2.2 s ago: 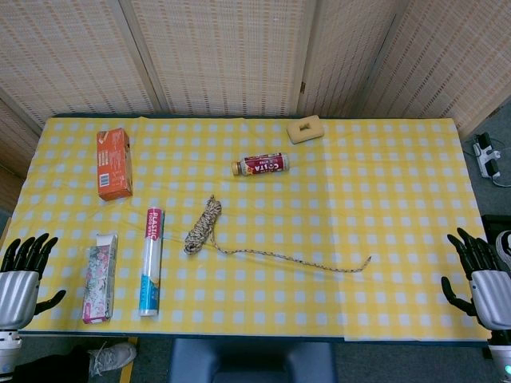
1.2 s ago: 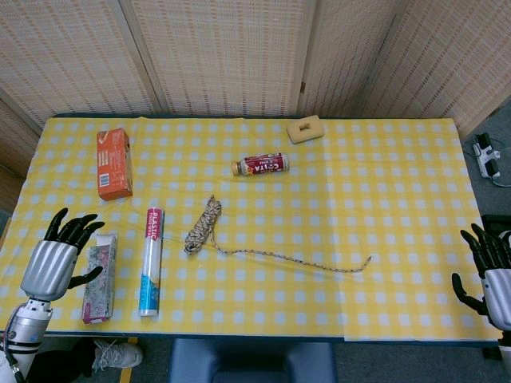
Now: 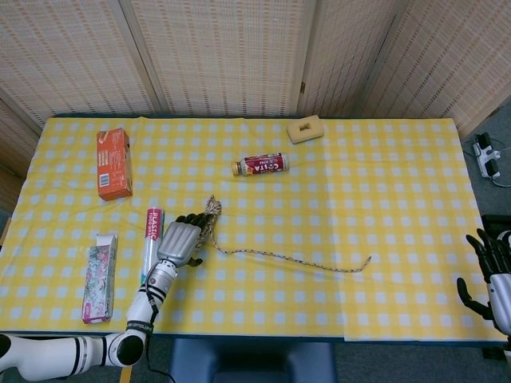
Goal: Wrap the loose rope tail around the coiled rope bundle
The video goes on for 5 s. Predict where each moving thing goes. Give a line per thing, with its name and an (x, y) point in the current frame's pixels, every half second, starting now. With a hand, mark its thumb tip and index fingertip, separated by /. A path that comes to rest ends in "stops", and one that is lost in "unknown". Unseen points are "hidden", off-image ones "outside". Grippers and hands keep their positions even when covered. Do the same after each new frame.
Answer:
coiled speckled rope: (210, 229) (210, 228) (211, 228) (211, 227) (212, 225) (216, 227) (226, 237) (227, 241) stops
left hand: (202, 261)/(211, 216) (199, 255)/(206, 215) (200, 248)/(205, 215) (201, 244)/(204, 215) (202, 241)/(206, 215) (206, 244)/(212, 218) (215, 255)/(223, 230) (215, 259)/(223, 235) stops
right hand: (460, 278)/(467, 235) (461, 278)/(468, 235) (462, 279)/(469, 236) (462, 279)/(469, 236) (460, 279)/(466, 236) (435, 276)/(435, 236) (374, 264)/(369, 248) (353, 267)/(347, 258) (350, 270)/(346, 264) (349, 272)/(347, 269) (347, 273)/(345, 270)

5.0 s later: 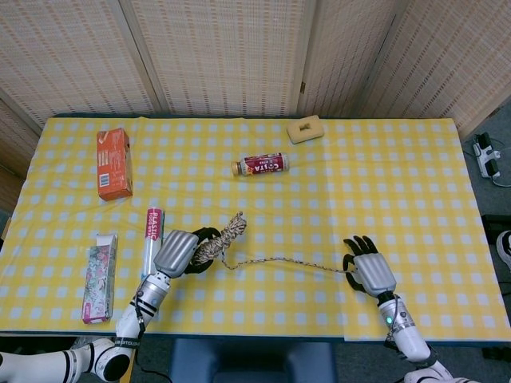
coiled speckled rope: (224, 243) (224, 240) (236, 244) (260, 266) (273, 271) (267, 255) (249, 230) (236, 209) (242, 213) (262, 246) (273, 270)
left hand: (212, 260)/(220, 236) (213, 258)/(220, 234) (223, 264)/(232, 238) (244, 286)/(259, 259) (258, 290)/(274, 265) (258, 275)/(268, 250) (244, 250)/(247, 224) (230, 231)/(228, 203) (232, 239)/(232, 206) (247, 271)/(255, 238) (258, 292)/(271, 262)
right hand: (347, 273)/(345, 270) (347, 272)/(345, 269) (344, 255)/(343, 252) (317, 226)/(315, 221) (287, 213)/(285, 208) (279, 218)/(277, 213) (297, 237)/(295, 232) (313, 251)/(312, 246) (316, 243)/(315, 238) (302, 235)/(299, 229) (282, 228)/(279, 222)

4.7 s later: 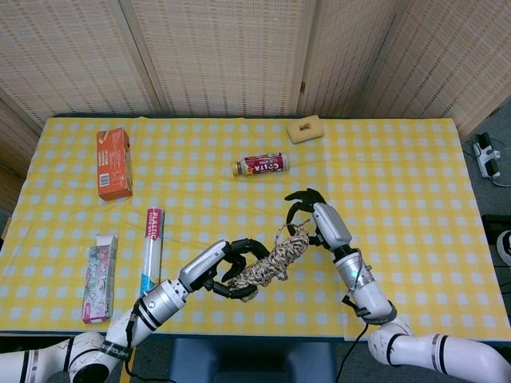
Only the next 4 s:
coiled speckled rope: (271, 265) (274, 274) (262, 259) (252, 242) (240, 218) (236, 208) (239, 213) (234, 212) (228, 211)
left hand: (256, 288)/(267, 256) (259, 295)/(274, 266) (252, 278)/(263, 251) (249, 259)/(252, 234) (234, 237)/(234, 212) (226, 228)/(226, 202) (226, 230)/(228, 207) (222, 228)/(224, 206) (216, 227)/(217, 206)
right hand: (292, 233)/(288, 225) (275, 224)/(272, 219) (272, 227)/(271, 222) (264, 235)/(262, 230) (272, 243)/(270, 238) (283, 241)/(282, 236) (286, 239)/(284, 206) (311, 235)/(312, 191) (397, 251)/(400, 207)

